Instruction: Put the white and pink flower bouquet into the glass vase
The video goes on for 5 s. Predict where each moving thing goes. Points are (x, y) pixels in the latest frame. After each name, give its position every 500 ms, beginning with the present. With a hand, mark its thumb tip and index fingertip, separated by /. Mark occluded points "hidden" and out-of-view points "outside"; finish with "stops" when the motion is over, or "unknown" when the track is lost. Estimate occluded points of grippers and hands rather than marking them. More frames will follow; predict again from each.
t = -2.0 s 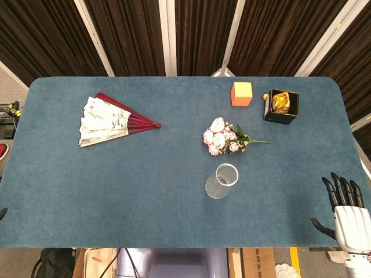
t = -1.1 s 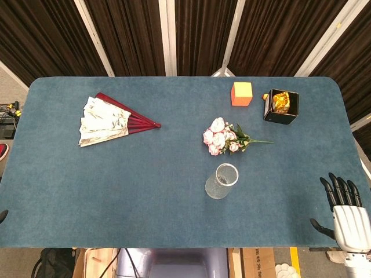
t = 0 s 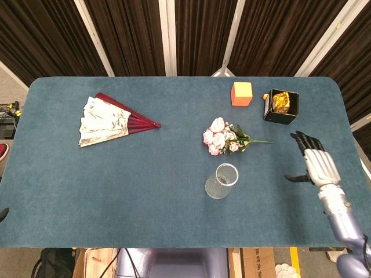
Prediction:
white and pink flower bouquet: (228, 138) (228, 138) (228, 138) (228, 138) (228, 138) (228, 140) (230, 139) (240, 122) (256, 103) (261, 99) (251, 107)
right robot hand: (285, 176)/(291, 134) (253, 170)/(254, 130) (236, 164)/(235, 126) (227, 153)/(228, 120) (223, 150)/(224, 125) (224, 148)/(224, 133) (227, 145)/(228, 131) (240, 129)/(243, 116) (258, 113)/(264, 99) (259, 109)/(270, 96) (250, 115)/(263, 103)

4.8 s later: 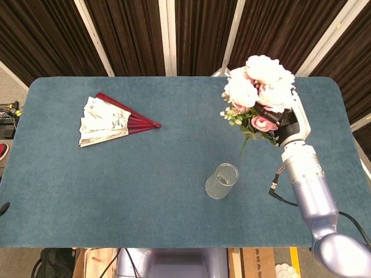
white and pink flower bouquet: (257, 100) (242, 118) (238, 124) (239, 128) (235, 136) (229, 146) (225, 154) (229, 157) (233, 157) stops
right robot hand: (256, 107)/(268, 96) (242, 126)/(255, 113) (237, 131)/(249, 119) (238, 135)/(249, 123) (234, 142)/(245, 130) (228, 152)/(238, 138) (223, 162)/(234, 144) (231, 174)/(242, 145) (262, 189)/(271, 151) (292, 205)/(295, 166) (302, 216)/(304, 179)

